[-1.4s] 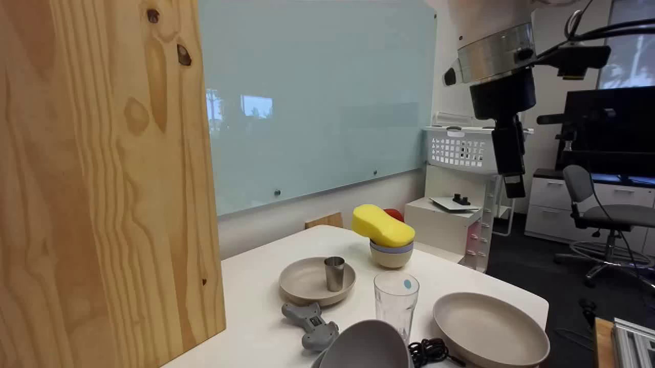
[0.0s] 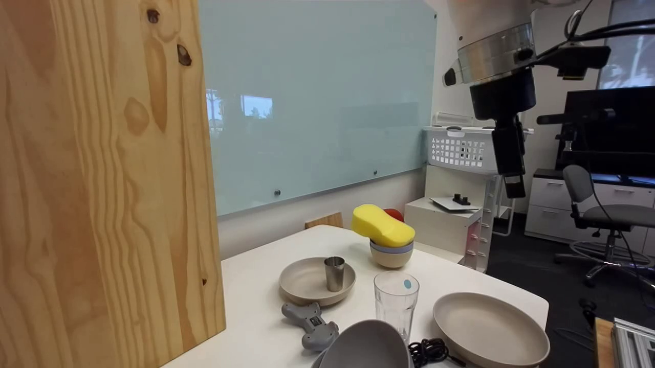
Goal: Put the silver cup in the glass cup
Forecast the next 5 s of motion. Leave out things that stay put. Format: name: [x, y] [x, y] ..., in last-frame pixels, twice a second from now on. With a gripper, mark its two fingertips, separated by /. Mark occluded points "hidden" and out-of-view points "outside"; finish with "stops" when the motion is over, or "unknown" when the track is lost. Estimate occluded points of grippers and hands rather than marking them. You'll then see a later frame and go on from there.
gripper: [514, 172]/[513, 193] [514, 172]/[513, 193] [514, 172]/[513, 193] [511, 171]/[510, 192] [474, 162]/[466, 180] [443, 154]/[430, 167] [399, 162]/[384, 170] [363, 171]/[348, 172] [359, 188]/[343, 190] [359, 206]/[344, 211] [358, 215]/[344, 223]

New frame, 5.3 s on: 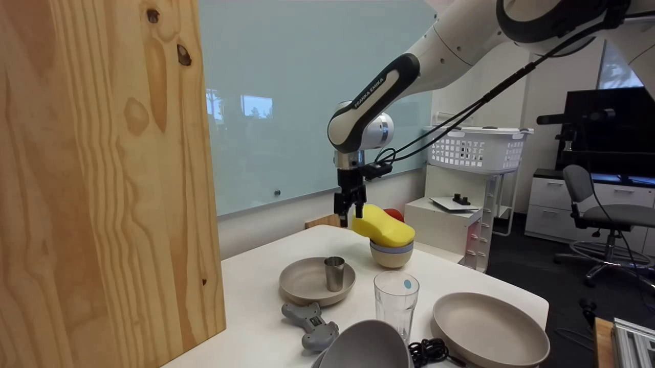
gripper: [359, 217]/[345, 226] [360, 225]/[347, 235] [356, 234]/[342, 243] [352, 243]/[338, 252] [353, 248]/[338, 257] [349, 252]/[342, 257] [350, 249]/[340, 257] [352, 247]/[338, 256] [355, 252]/[341, 262] stops

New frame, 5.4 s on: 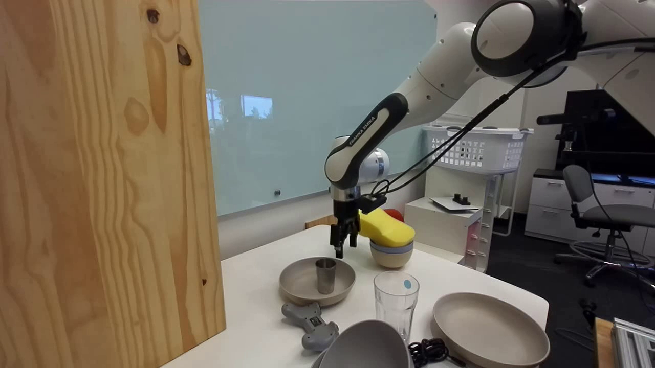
silver cup: [325, 275] [326, 275] [326, 275] [326, 275] [326, 275] [326, 275] [326, 275] [326, 275] [327, 275] [333, 273] [329, 254]
gripper: [353, 247]/[341, 258] [333, 238]/[320, 248] [340, 236]/[327, 245] [347, 245]/[335, 254] [348, 250]/[336, 260] [348, 253]/[336, 264] [344, 251]/[333, 261] [344, 254]/[332, 264] [342, 262]/[333, 270] [339, 271]/[337, 273] [337, 265]/[337, 266]

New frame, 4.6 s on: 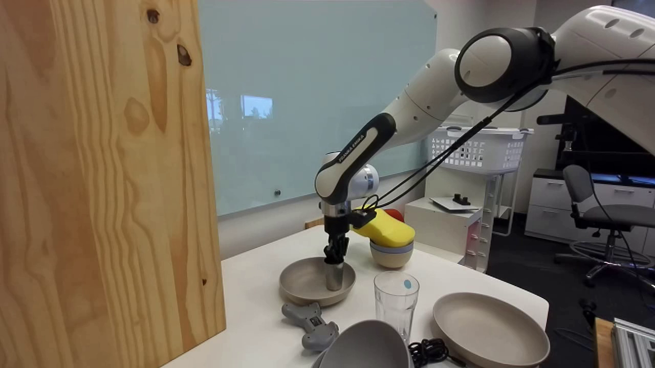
silver cup: [334, 273] [328, 249] [322, 226] [317, 203] [331, 195] [363, 209] [395, 221] [405, 228] [422, 232] [416, 240] [410, 247]
gripper: [339, 272]/[338, 273] [335, 260]/[334, 260] [320, 226]/[319, 226] [323, 203]/[322, 203] [336, 195]/[335, 195] [368, 208]/[368, 208] [398, 218]/[398, 218] [407, 226]/[407, 227] [423, 230]/[423, 230] [421, 231]/[420, 232] [413, 243]/[413, 244]

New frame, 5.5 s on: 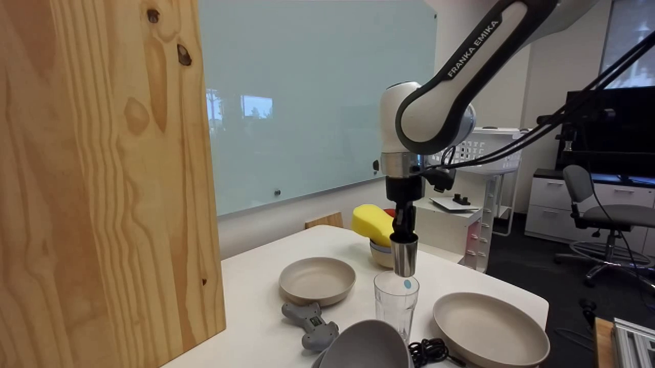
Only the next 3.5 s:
silver cup: [404, 255] [400, 259] [395, 264] [392, 273] [397, 317] stops
gripper: [406, 251]/[406, 252] [402, 256]/[402, 256] [396, 260]/[396, 261] [393, 267]/[393, 267] [393, 266]/[391, 272] [389, 253]/[383, 269] [380, 227]/[372, 243] [394, 198]/[385, 212]

